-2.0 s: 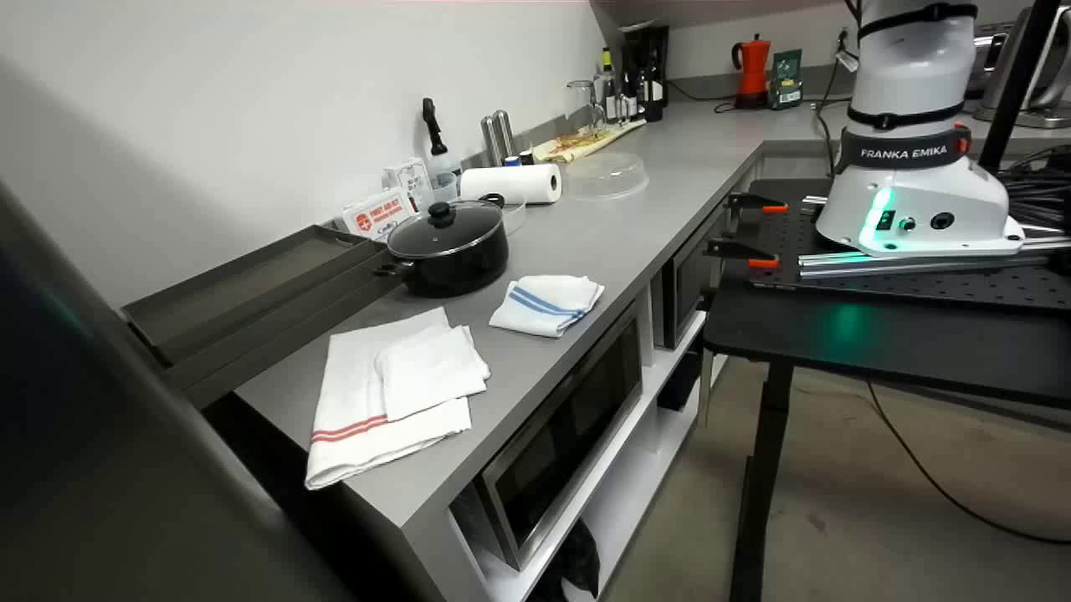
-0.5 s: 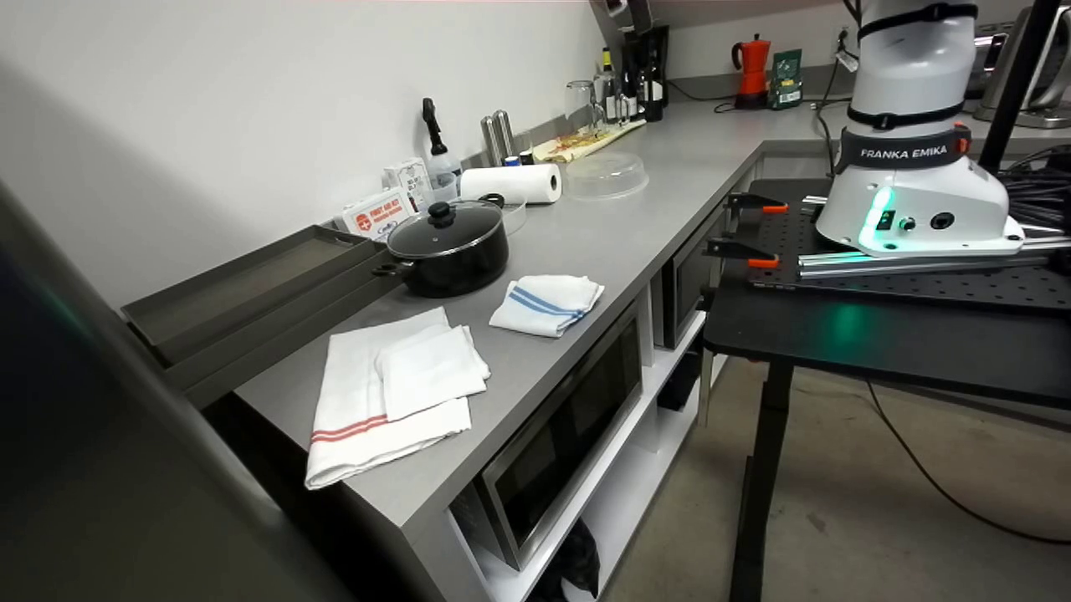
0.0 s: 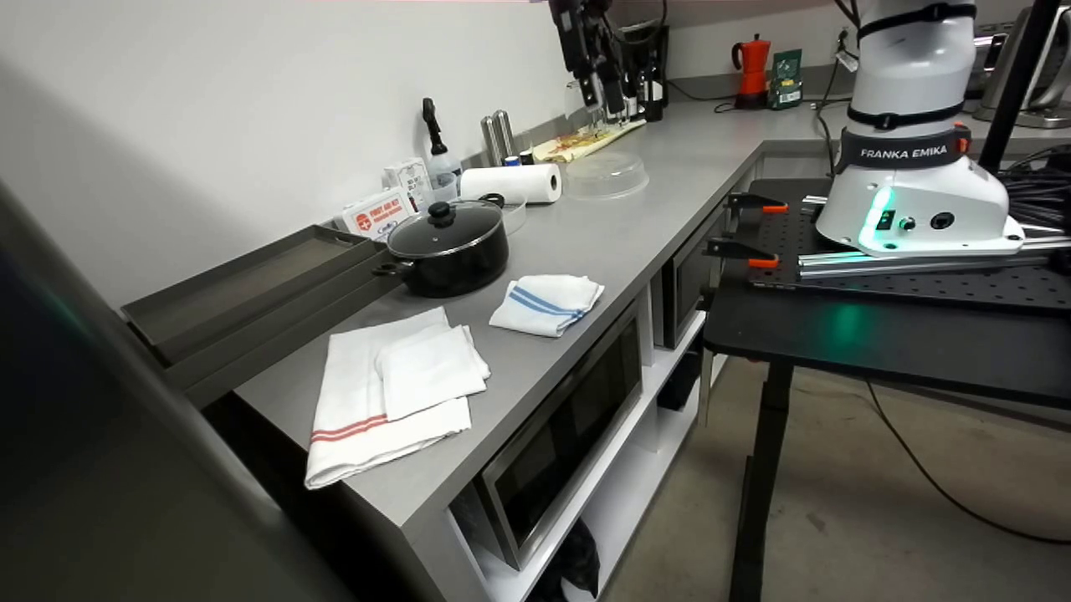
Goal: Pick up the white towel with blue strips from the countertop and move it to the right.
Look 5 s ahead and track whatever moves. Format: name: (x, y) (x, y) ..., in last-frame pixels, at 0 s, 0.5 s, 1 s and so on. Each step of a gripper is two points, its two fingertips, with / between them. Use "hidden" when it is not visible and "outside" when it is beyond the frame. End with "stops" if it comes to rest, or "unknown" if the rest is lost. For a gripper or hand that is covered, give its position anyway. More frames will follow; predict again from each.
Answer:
gripper: (615, 114)/(595, 114) (582, 174)/(562, 184) (560, 220)/(547, 239) (538, 244)/(526, 266) (527, 264)/(512, 287) (529, 284)/(514, 308) (536, 289)/(522, 313) (541, 283)/(523, 304) (554, 289)/(537, 311) stops

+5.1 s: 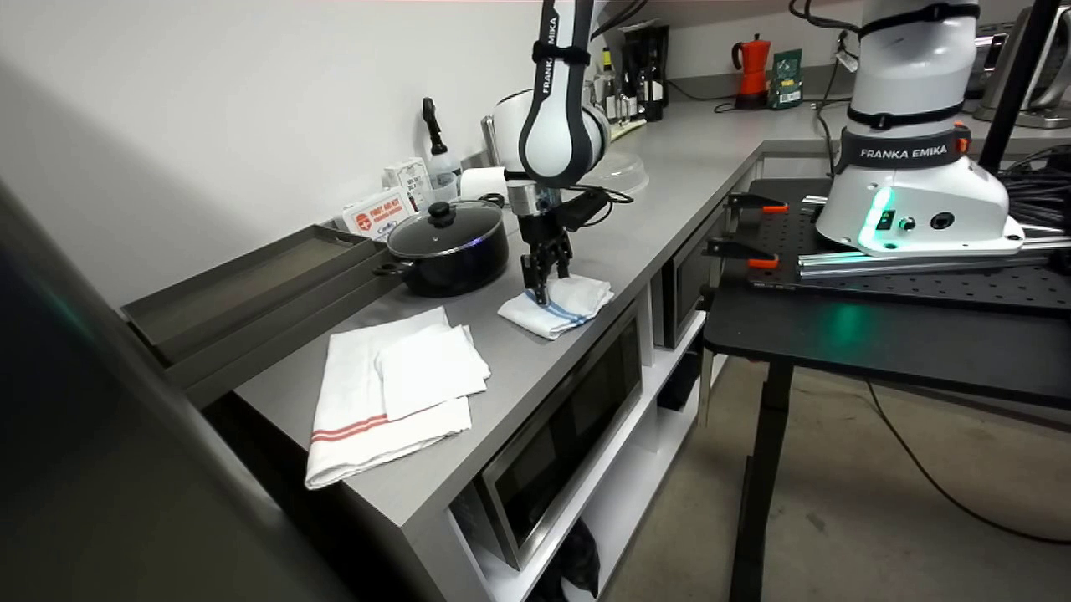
white towel with blue stripes: (556, 306) (557, 292) (559, 286) (560, 280) (561, 281) (564, 281) (565, 268) (565, 254) (566, 241) (580, 227) (598, 217)
gripper: (563, 286)/(544, 306) (567, 274)/(546, 292) (573, 255)/(547, 270) (567, 252)/(540, 265) (564, 264)/(539, 278) (575, 265)/(553, 278) (570, 270)/(562, 275) (564, 250)/(561, 252) (568, 222)/(565, 222) (584, 208)/(580, 208) (607, 201)/(603, 201)

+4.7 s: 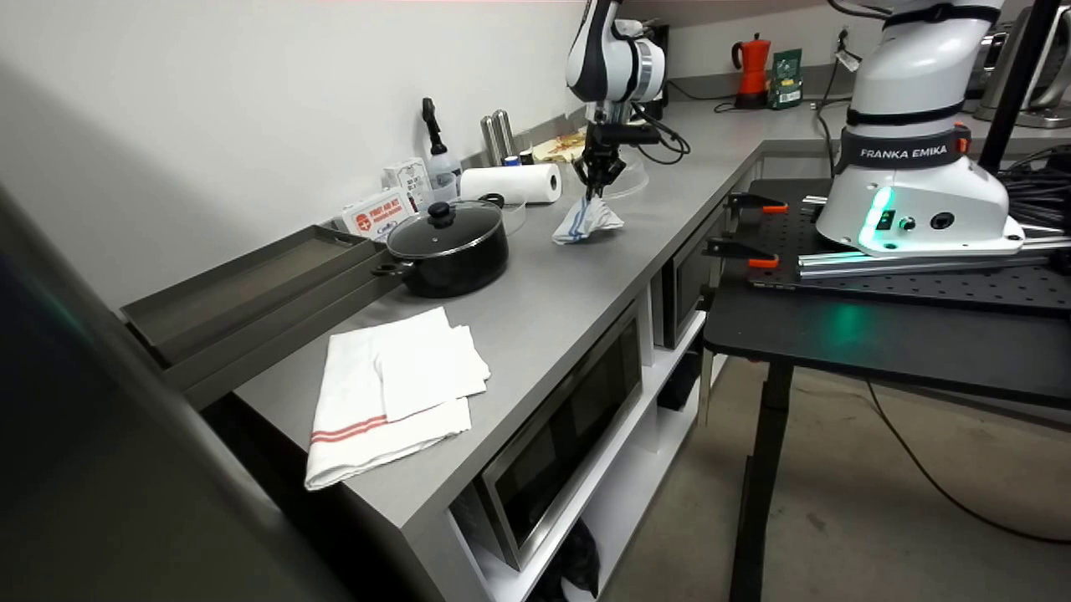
white towel with blue stripes: (587, 221) (608, 214) (614, 213) (618, 213) (619, 213) (620, 214) (622, 214) (625, 213) stops
gripper: (594, 203)/(590, 203) (618, 200)/(614, 200) (628, 200)/(624, 199) (629, 201)/(625, 200) stops

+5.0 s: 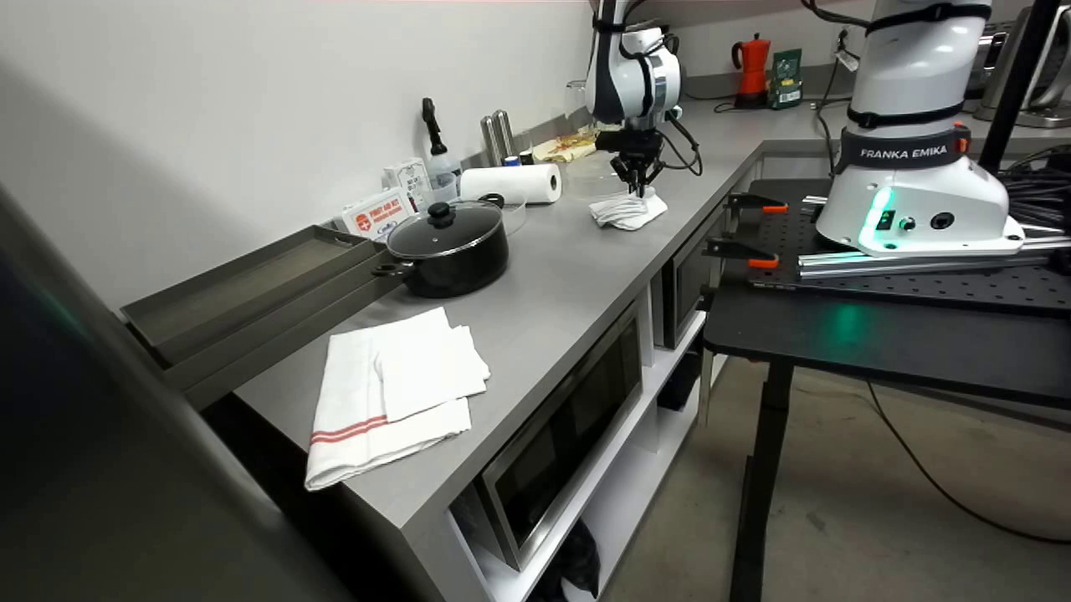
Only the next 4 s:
white towel with blue stripes: (629, 209) (629, 209) (629, 207) (636, 199) (644, 196) (651, 193) (656, 189) stops
gripper: (637, 198)/(633, 198) (638, 199)/(634, 198) (638, 196)/(634, 196) (644, 186)/(640, 186) (654, 193)/(650, 193) (663, 190)/(660, 190) (669, 186)/(666, 186) (674, 185)/(664, 183) (681, 181)/(658, 176)

